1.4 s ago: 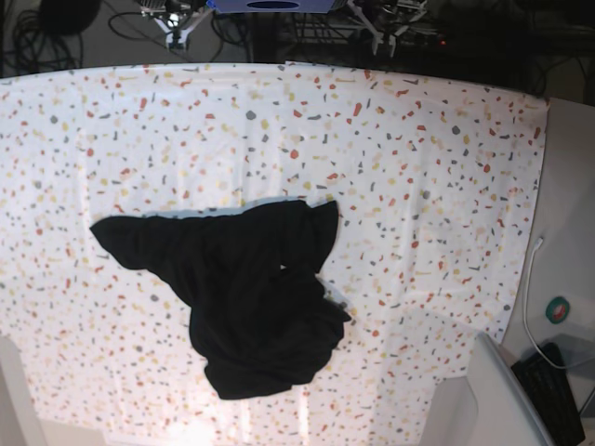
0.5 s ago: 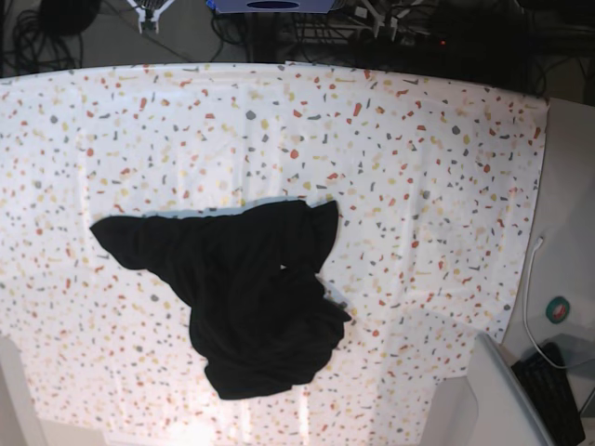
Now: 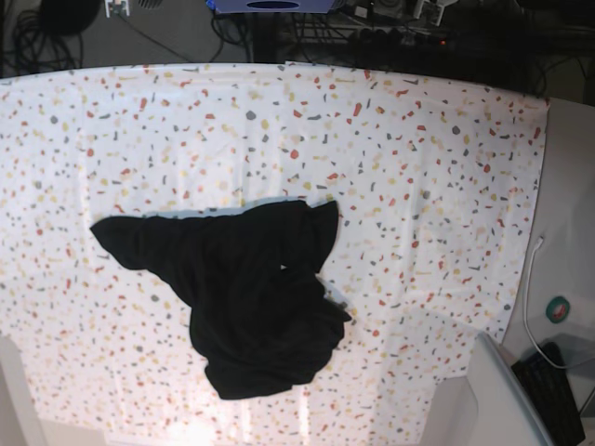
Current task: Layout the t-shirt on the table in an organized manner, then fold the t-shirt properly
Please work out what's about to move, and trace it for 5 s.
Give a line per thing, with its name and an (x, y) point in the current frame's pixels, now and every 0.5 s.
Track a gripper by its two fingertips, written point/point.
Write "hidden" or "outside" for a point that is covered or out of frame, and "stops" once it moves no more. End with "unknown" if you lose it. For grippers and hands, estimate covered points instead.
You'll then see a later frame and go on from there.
black t-shirt: (249, 287) (249, 287) (249, 287) (250, 287) (252, 288) (252, 288) (252, 288) (252, 288) (253, 286) (259, 269) (267, 251)
robot's left gripper: (417, 9)/(417, 9) (411, 93)/(411, 93) (457, 220)/(430, 225) (447, 207)/(447, 207) (430, 239)/(405, 241) (355, 321)/(322, 311) (302, 351)/(271, 332) (342, 365)/(308, 354) (319, 342)/(315, 341) (435, 241)/(432, 241) (424, 166)/(422, 166)
robot's right gripper: outside (73, 85)/(73, 85) (131, 239)/(88, 237) (157, 288)/(119, 291) (166, 260)/(129, 259) (165, 258)/(127, 256) (168, 258)/(130, 256) (169, 257)/(131, 255) (165, 254)/(143, 253) (87, 267)/(86, 267) (109, 245)/(84, 246)

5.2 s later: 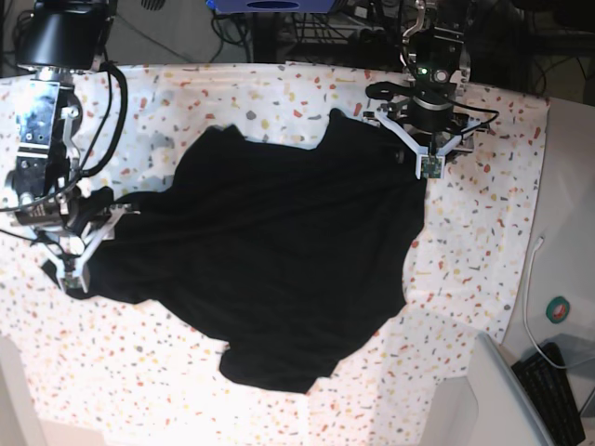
black t-shirt: (270, 243) (270, 243) (270, 243) (275, 229) (284, 221) (288, 219) (289, 221) (273, 215) (246, 198) (243, 195) (241, 195)
robot's left gripper: (443, 162)/(404, 160) (389, 279)/(388, 279) (357, 276)/(357, 276) (327, 181)/(327, 181) (324, 256)/(324, 255) (279, 312)/(279, 311) (318, 289)/(318, 288) (346, 208)/(345, 208) (386, 244)/(386, 244) (517, 232)/(517, 232) (504, 217)/(503, 217)
robot's right gripper: (105, 236)/(80, 237) (208, 194)/(207, 195) (141, 219)/(141, 219) (186, 288)/(185, 288) (140, 313)/(140, 313) (232, 171)/(231, 171) (257, 143)/(257, 143) (163, 258)/(163, 258) (125, 337)/(125, 337) (101, 213)/(63, 199) (104, 211)/(83, 202)

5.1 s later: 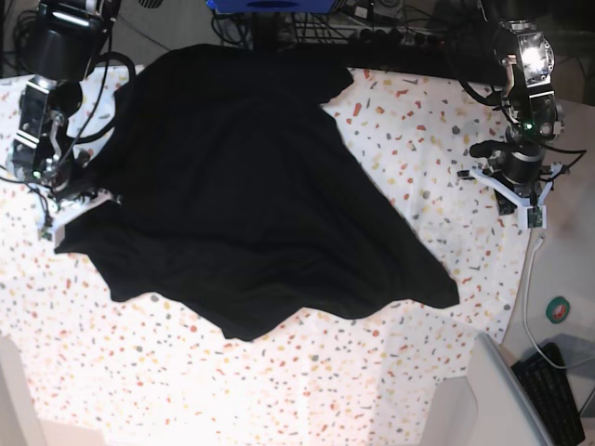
black t-shirt: (240, 195) (211, 229) (198, 241) (195, 242) (195, 242) (195, 242) (195, 242) (195, 242) (195, 242) (205, 259) (212, 297)
robot's left gripper: (510, 212)/(508, 212) (530, 198)/(503, 204) (523, 174)/(488, 188) (520, 182)/(486, 196) (521, 180)/(486, 194) (467, 195)/(432, 211) (447, 249)/(412, 263) (451, 260)/(417, 276) (445, 254)/(420, 268) (447, 288)/(445, 289) (473, 247)/(471, 248)
robot's right gripper: (89, 209)/(87, 208) (65, 311)/(63, 309) (38, 359)/(7, 343) (64, 178)/(37, 160) (119, 156)/(90, 143) (98, 147)/(97, 147) (98, 147)/(97, 146) (98, 147)/(97, 146) (98, 146)/(97, 146) (80, 191)/(78, 191) (60, 190)/(59, 190)

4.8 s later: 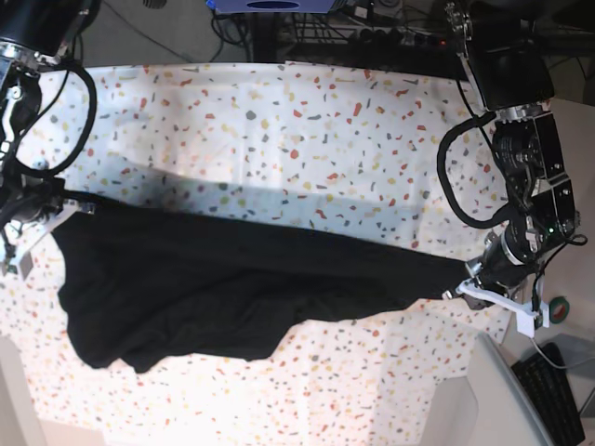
black t-shirt: (216, 278) (208, 318) (201, 359) (193, 402) (207, 321) (214, 293) (220, 278) (224, 269) (224, 269) (226, 267) (228, 263)
robot's left gripper: (475, 301)/(473, 302) (467, 286)/(465, 287) (428, 440)/(425, 441) outside (414, 308)/(412, 309) (425, 226)/(423, 227) (458, 210)/(422, 219) (476, 173)/(440, 185) (428, 178)/(393, 183) (407, 169)/(406, 169) (412, 169)/(411, 169)
robot's right gripper: (59, 222)/(57, 222) (46, 230)/(45, 230) (2, 381)/(0, 381) outside (21, 274)/(20, 274) (47, 212)/(46, 212) (37, 205)/(10, 193) (45, 191)/(16, 180) (48, 177)/(19, 166) (52, 173)/(26, 165) (57, 178)/(31, 173)

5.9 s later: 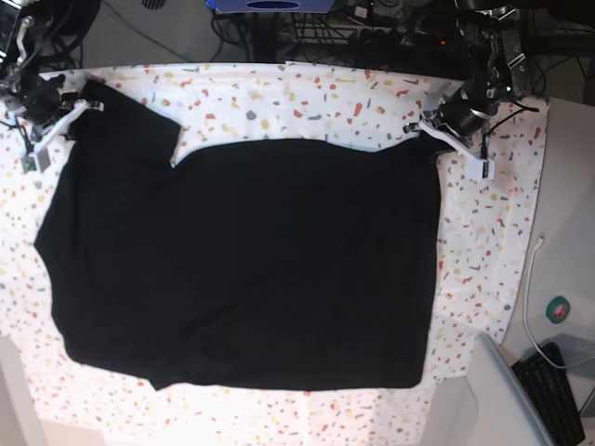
black t-shirt: (234, 254) (248, 238) (260, 232) (263, 260) (263, 266) stops
robot's left gripper: (422, 160)/(421, 160) (470, 150)/(469, 150) (467, 169)/(466, 169) (464, 209)/(463, 209) (461, 233)/(460, 233) (442, 246)/(441, 246) (458, 249)/(440, 260) (493, 187)/(466, 219) (478, 200)/(452, 228) (452, 210)/(446, 216) (449, 210)/(448, 211)
robot's right gripper: (79, 143)/(78, 143) (66, 134)/(65, 134) (57, 175)/(56, 175) (69, 235)/(68, 235) (90, 259)/(89, 260) (94, 270)/(93, 270) (97, 273)/(72, 272) (48, 225)/(21, 215) (57, 205)/(31, 195) (56, 198)/(37, 182) (68, 213)/(54, 195)

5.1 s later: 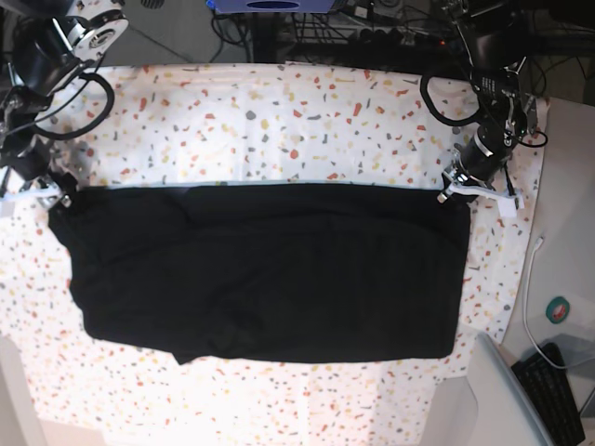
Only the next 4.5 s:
black t-shirt: (263, 269) (267, 270) (271, 270) (240, 366) (139, 440) (230, 304) (239, 248) (247, 225) (255, 202) (266, 192)
robot's left gripper: (448, 210)/(448, 211) (448, 208)/(447, 208) (482, 239)/(481, 240) outside outside (454, 266)/(453, 266) (460, 186)/(459, 187) (476, 140)/(475, 141) (486, 120)/(485, 121) (499, 116)/(488, 124)
robot's right gripper: (68, 215)/(55, 196) (66, 209)/(65, 208) (35, 242)/(34, 241) (5, 439)/(4, 437) outside (17, 255)/(16, 254) (35, 170)/(33, 169) (40, 130)/(39, 129) (43, 115)/(41, 114) (38, 130)/(20, 119)

